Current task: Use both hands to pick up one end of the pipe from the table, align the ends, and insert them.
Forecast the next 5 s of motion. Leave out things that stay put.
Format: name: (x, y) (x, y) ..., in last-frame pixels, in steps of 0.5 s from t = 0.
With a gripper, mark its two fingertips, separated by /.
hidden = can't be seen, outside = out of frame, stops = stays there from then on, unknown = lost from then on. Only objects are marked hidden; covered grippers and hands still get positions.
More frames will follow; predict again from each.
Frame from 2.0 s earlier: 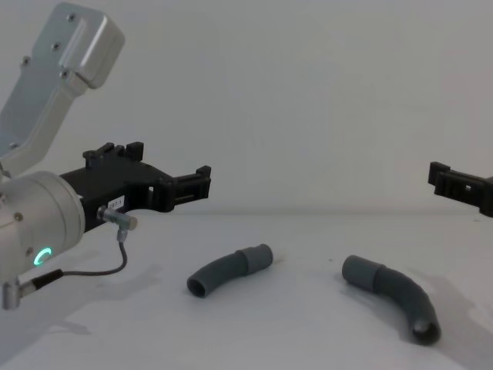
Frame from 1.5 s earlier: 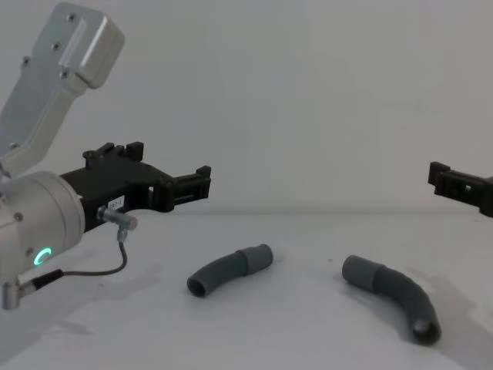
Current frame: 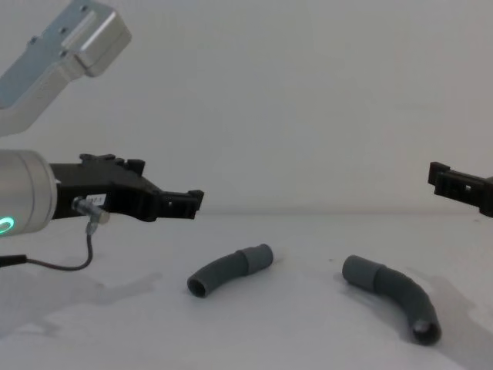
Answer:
left gripper: (196, 204)/(136, 172) (221, 208)/(166, 180) (233, 223)/(179, 198) (246, 235)/(193, 213) (252, 251)/(200, 227) (254, 258)/(203, 235) (259, 263)/(209, 240) (260, 266)/(210, 245) (257, 267)/(210, 247) (253, 265)/(224, 252) (250, 264)/(233, 255)
right gripper: (435, 174)/(491, 163) (435, 174)/(491, 163) (435, 174)/(491, 163) (435, 174)/(491, 163) (435, 174)/(491, 163) (435, 174)/(491, 163) (435, 174)/(491, 163) (435, 174)/(491, 163) (435, 174)/(491, 163) (435, 174)/(491, 163) (416, 186)/(479, 174)

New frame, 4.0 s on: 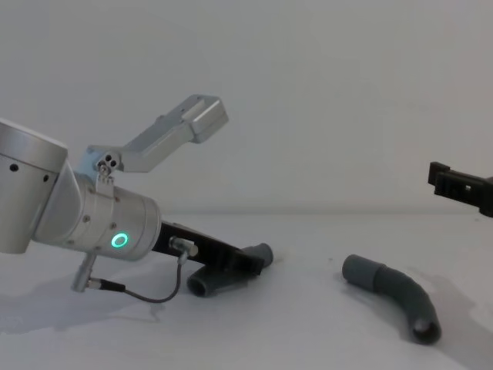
gray corrugated pipe with white connector: (233, 267) (231, 265) (230, 264) (230, 264) (230, 264) (230, 264) (230, 264) (230, 264) (230, 264) (230, 264) (237, 250)
gray corrugated pipe with wide socket: (397, 291) (397, 291) (397, 291) (397, 291) (397, 291) (397, 291) (397, 291) (395, 291) (392, 292) (393, 292) (392, 270)
left gripper: (257, 267)/(210, 247) (253, 265)/(224, 252) (250, 264)/(233, 255) (250, 264)/(233, 255) (250, 264)/(233, 255) (250, 264)/(233, 255) (250, 264)/(233, 255) (250, 264)/(233, 255) (250, 264)/(233, 255) (250, 264)/(233, 255) (258, 251)/(241, 242)
right gripper: (435, 174)/(491, 163) (435, 174)/(491, 163) (416, 186)/(479, 174) (376, 220)/(446, 205) (358, 256)/(427, 240) (358, 281)/(425, 264) (361, 296)/(426, 279) (370, 297)/(421, 283) (383, 295)/(410, 284) (392, 292)/(405, 285) (390, 268)/(405, 261)

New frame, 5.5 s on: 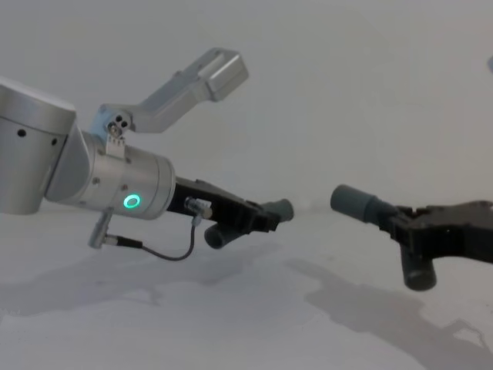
gray corrugated pipe with white connector: (253, 220) (253, 216) (248, 208) (247, 210) (248, 215) (249, 220) (251, 224) (253, 229) (255, 229) (261, 229) (264, 235)
gray corrugated pipe with wide socket: (391, 225) (400, 219) (405, 222) (406, 233) (408, 246) (409, 256) (408, 257) (408, 255) stops
left gripper: (273, 222)/(256, 212) (273, 221)/(257, 208) (266, 214)/(252, 199) (265, 218)/(253, 201) (266, 224)/(256, 206) (267, 229)/(259, 210) (270, 234)/(261, 214) (271, 238)/(263, 218) (272, 238)/(264, 219) (279, 238)/(271, 219) (283, 243)/(275, 224)
right gripper: (385, 222)/(403, 216) (395, 216)/(411, 207) (399, 219)/(411, 208) (400, 230)/(411, 219) (401, 244)/(411, 232) (402, 254)/(411, 242) (401, 255)/(410, 244) (401, 253)/(411, 242) (400, 251)/(410, 240) stops

